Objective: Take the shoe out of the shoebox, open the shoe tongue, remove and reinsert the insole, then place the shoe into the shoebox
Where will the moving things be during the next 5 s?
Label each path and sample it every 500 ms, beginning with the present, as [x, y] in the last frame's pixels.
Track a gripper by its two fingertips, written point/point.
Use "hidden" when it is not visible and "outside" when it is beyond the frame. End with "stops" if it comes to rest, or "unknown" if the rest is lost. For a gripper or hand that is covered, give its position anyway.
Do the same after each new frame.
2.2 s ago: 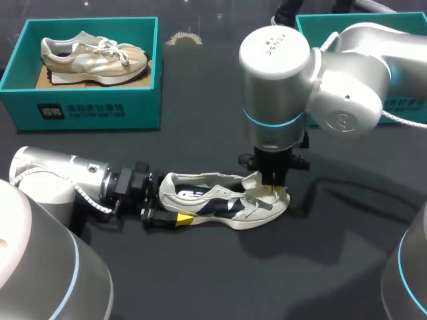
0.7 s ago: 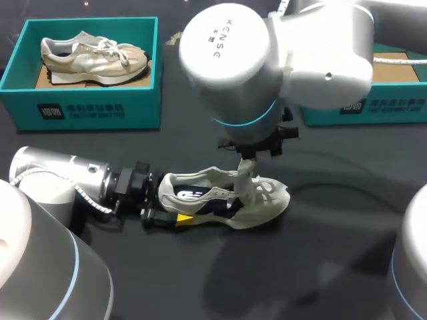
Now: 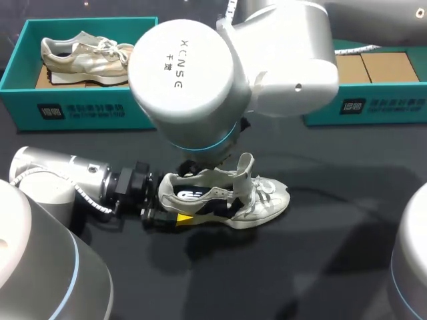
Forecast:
robot's right gripper: [217, 163]/[217, 162] [209, 166]/[209, 166] [188, 175]/[188, 175] [185, 182]/[185, 182] [183, 183]/[183, 183] [187, 182]/[187, 182] [187, 186]/[187, 186] [197, 189]/[197, 189] [205, 189]/[205, 189] [214, 193]/[216, 186] [215, 201]/[218, 190]

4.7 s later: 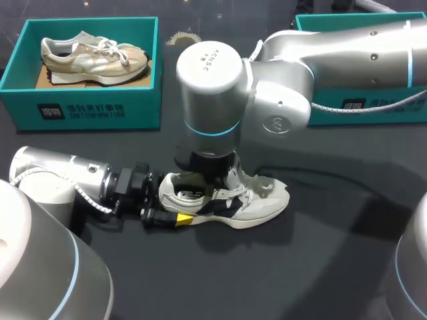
black insole with white logo: [223, 199] [223, 199] [223, 199] [223, 199] [224, 198] [226, 195] [227, 191] [216, 190] [206, 190] [201, 187] [201, 187]
robot's right gripper: [216, 196]/[218, 187] [213, 204]/[215, 191] [215, 199]/[215, 196] [216, 199]/[216, 198] [216, 192]/[216, 191] [222, 187]/[222, 186] [228, 184]/[228, 183] [214, 184]/[213, 184] [199, 183]/[199, 183] [197, 188]/[193, 175] [195, 182]/[191, 170]

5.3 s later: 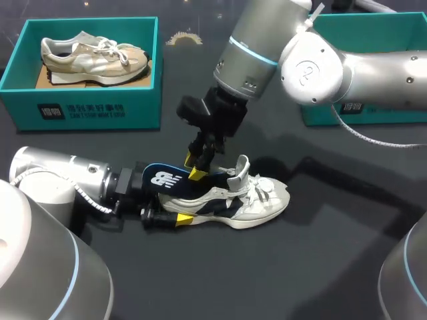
black insole with white logo: [201, 187] [201, 187] [201, 187] [201, 187] [201, 186] [197, 183] [189, 175] [180, 154] [185, 143] [212, 124] [223, 116]
robot's right gripper: [192, 181]/[188, 170] [189, 184]/[185, 173] [188, 185]/[184, 177] [186, 190]/[183, 183] [184, 190]/[183, 187] [178, 182]/[178, 181] [176, 179]/[176, 178] [162, 150]/[161, 148] [173, 137]/[173, 136] [206, 123]/[204, 121] [218, 115]/[217, 113]

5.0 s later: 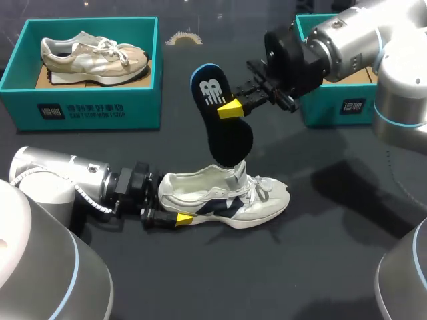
white and navy sneaker: [224, 199] [224, 199] [224, 199] [224, 199] [224, 199] [224, 199] [220, 199] [214, 199] stops
black insole with white logo: [223, 116] [245, 133] [256, 147] [268, 166] [279, 182] stops
robot's left gripper: [196, 190]/[192, 218] [196, 190]/[192, 218] [196, 191]/[192, 218] [196, 191]/[192, 218] [196, 191]/[192, 218] [196, 190]/[192, 218] [184, 190]/[182, 219] [174, 190]/[172, 219] [173, 190]/[172, 220] [166, 190]/[162, 219] [166, 187]/[161, 215]
robot's right gripper: [218, 115]/[217, 113] [239, 123]/[238, 122] [246, 132]/[245, 131] [264, 158]/[263, 156] [273, 169]/[273, 167] stops

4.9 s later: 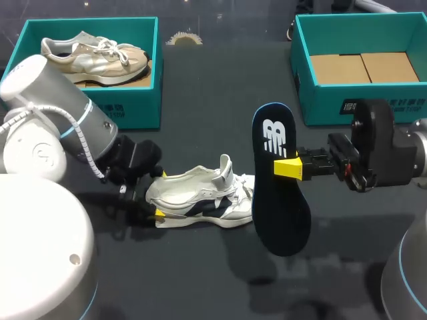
white and navy sneaker: [211, 199] [211, 199] [211, 199] [211, 199] [211, 199] [211, 199] [211, 199] [211, 198] [210, 196] [201, 196] [195, 196]
robot's left gripper: [166, 187]/[161, 216] [162, 188]/[160, 217] [162, 182]/[160, 211] [162, 183]/[161, 212] [169, 166]/[166, 196] [182, 153]/[182, 184] [193, 164]/[193, 188] [199, 180]/[199, 189] [203, 185]/[202, 186] [193, 180]/[193, 181] [191, 177]/[190, 178]

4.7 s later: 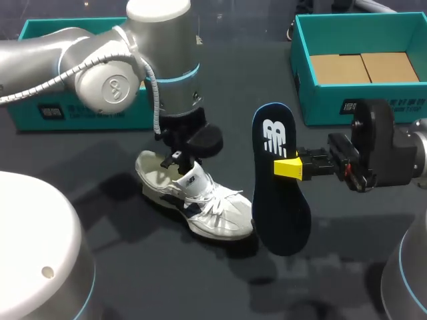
white and navy sneaker: [195, 197] [194, 195] [198, 199] [205, 209] [211, 210] stops
robot's left gripper: [192, 180]/[191, 181] [192, 175]/[191, 176] [205, 189]/[204, 189] [213, 193]/[211, 193] [220, 193]/[219, 193] [224, 196]/[223, 196] [226, 196]/[225, 196] [226, 197]/[225, 197] [239, 191]/[223, 191] [249, 164]/[214, 172] [242, 126]/[210, 146]

